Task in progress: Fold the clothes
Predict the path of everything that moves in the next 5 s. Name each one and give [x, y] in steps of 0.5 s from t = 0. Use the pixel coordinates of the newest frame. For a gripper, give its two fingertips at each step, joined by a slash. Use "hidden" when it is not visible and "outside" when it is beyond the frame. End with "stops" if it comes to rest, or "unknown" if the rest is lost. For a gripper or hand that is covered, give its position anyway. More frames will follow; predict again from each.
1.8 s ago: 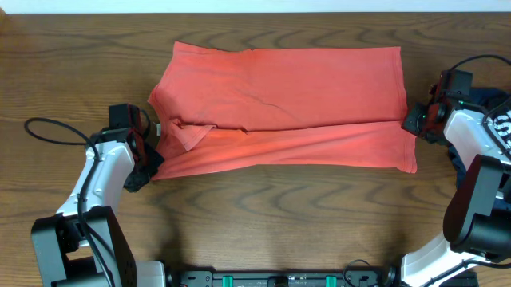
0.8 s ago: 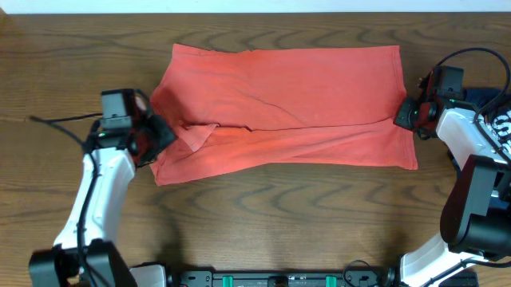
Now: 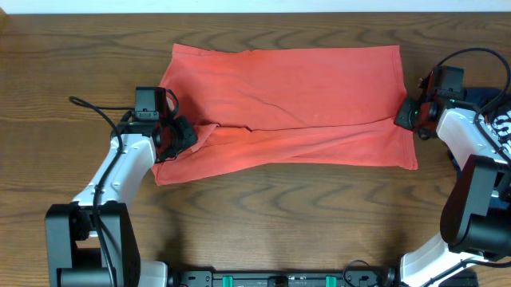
coral red t-shirt: [281, 109] [281, 109] [281, 109] [281, 109] [281, 109] [281, 110] [282, 111] [285, 124] [289, 141] [284, 138] [281, 137]
robot's left gripper: [188, 140]/[194, 136] [187, 113]/[187, 112] [146, 120]/[163, 96] [160, 169]/[177, 152] [161, 181]/[171, 171] [158, 182]/[169, 173] [161, 178]/[162, 177] [152, 188]/[153, 188] [147, 197]/[147, 197] [124, 175]/[141, 158] [138, 134]/[157, 120]
robot's right gripper: [406, 119]/[406, 119] [407, 119]/[407, 119] [407, 120]/[407, 120] [407, 119]/[407, 119] [403, 116]/[413, 120] [397, 142]/[413, 148] [405, 164]/[409, 165] [419, 187]/[420, 188] [423, 202]/[423, 202] [421, 158]/[438, 169] [419, 138]/[436, 148]

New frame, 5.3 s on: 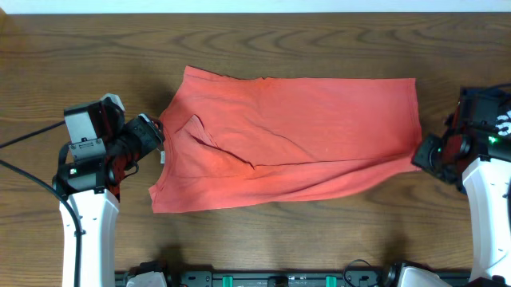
robot's left gripper: [142, 137]/[160, 123] [142, 139]/[161, 126] [181, 139]/[201, 132] [259, 138]/[279, 137] [336, 154]/[354, 162] [347, 162]/[365, 167] [362, 174]/[377, 179] [377, 181]/[392, 186] [370, 194]/[384, 195] [378, 192]/[394, 194] [345, 172]/[367, 178]
robot's right gripper: [417, 160]/[434, 169] [424, 178]/[447, 192] [425, 178]/[451, 195] [425, 179]/[451, 196] [425, 179]/[451, 196] [425, 178]/[451, 195] [424, 178]/[450, 195] [424, 178]/[450, 195] [424, 178]/[450, 195] [420, 172]/[448, 190] [418, 149]/[438, 163]

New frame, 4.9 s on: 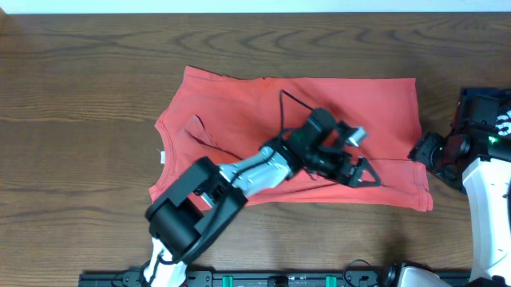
robot's left gripper: [361, 176]/[382, 183] [288, 159]/[312, 156] [285, 159]/[311, 159] [281, 154]/[309, 157] [267, 136]/[299, 141] [262, 134]/[295, 140] [262, 134]/[295, 140] [245, 123]/[278, 127] [173, 68]/[209, 66] [168, 55]/[201, 53] [175, 64]/[206, 62]
robot's right gripper: [416, 153]/[441, 170] [406, 162]/[423, 174] [409, 171]/[410, 172] [410, 168]/[410, 168] [414, 149]/[418, 151] [408, 162]/[416, 166] [410, 167]/[410, 167] [406, 148]/[412, 151] [414, 97]/[434, 107] [413, 99]/[433, 109] [412, 102]/[432, 112]

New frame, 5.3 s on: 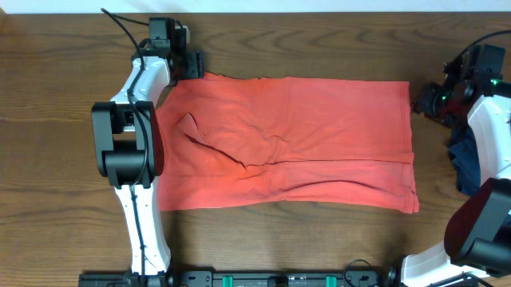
coral red t-shirt: [282, 142] [282, 142] [270, 133] [271, 134] [271, 134] [272, 135] [273, 144] [271, 158] [267, 163] stops
robot's left gripper: [182, 69]/[200, 68] [187, 69]/[188, 69] [171, 52]/[171, 52] [172, 58]/[173, 58] [172, 59]/[173, 59] [173, 64]/[174, 63] [163, 88]/[164, 88] [150, 123]/[151, 122] [150, 149]/[151, 148] [148, 160]/[153, 157] [141, 160]/[155, 154]
robot's right gripper: [413, 103]/[432, 113] [416, 100]/[434, 108] [396, 83]/[419, 91] [375, 75]/[397, 81] [388, 76]/[388, 76] [392, 81]/[392, 81] [418, 90]/[418, 90] [418, 132]/[418, 132] [413, 154]/[413, 154] [406, 180]/[407, 180] [400, 177]/[415, 181]

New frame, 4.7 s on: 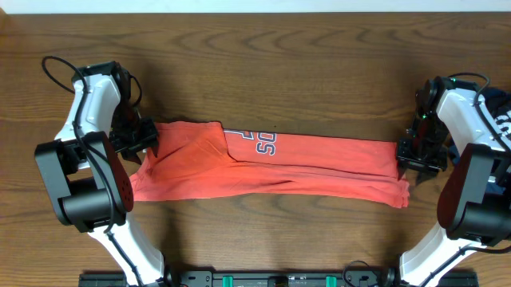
robot's left gripper: [143, 163]/[156, 157] [136, 146]/[149, 139] [176, 125]/[192, 120] [187, 131]/[205, 125] [203, 123]/[220, 119] [208, 126]/[221, 123] [210, 128]/[223, 125] [212, 129]/[225, 126] [215, 132]/[216, 132] [209, 142]/[209, 141] [213, 147]/[214, 147]
robot's right gripper: [400, 179]/[416, 184] [397, 174]/[414, 178] [394, 167]/[410, 173] [392, 168]/[409, 174] stops

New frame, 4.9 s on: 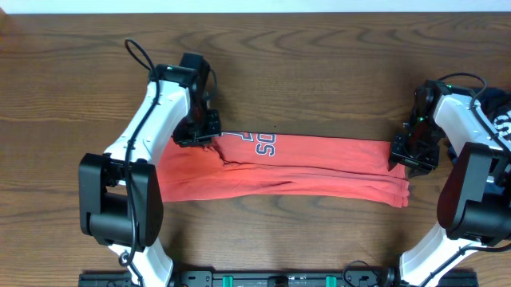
coral red t-shirt: [266, 165] [266, 165] [266, 165] [266, 165] [268, 166] [269, 166] [270, 166] [270, 166] [271, 166] [279, 160] [265, 161]
robot's left gripper: [208, 145]/[208, 145] [244, 168]/[245, 169] [253, 167]/[258, 168] [241, 164]/[246, 165] [184, 153]/[191, 153] [168, 180]/[179, 177] [167, 178]/[179, 174] [159, 169]/[175, 164] [159, 169]/[175, 164] [158, 168]/[176, 162] [159, 168]/[179, 161]
robot's right gripper: [390, 170]/[408, 176] [390, 170]/[408, 176] [390, 170]/[408, 176] [390, 170]/[408, 176] [389, 171]/[409, 177] [389, 170]/[409, 177] [387, 169]/[410, 176] [383, 178]/[405, 185] [390, 176]/[390, 176] [413, 153]/[413, 153] [363, 128]/[363, 128]

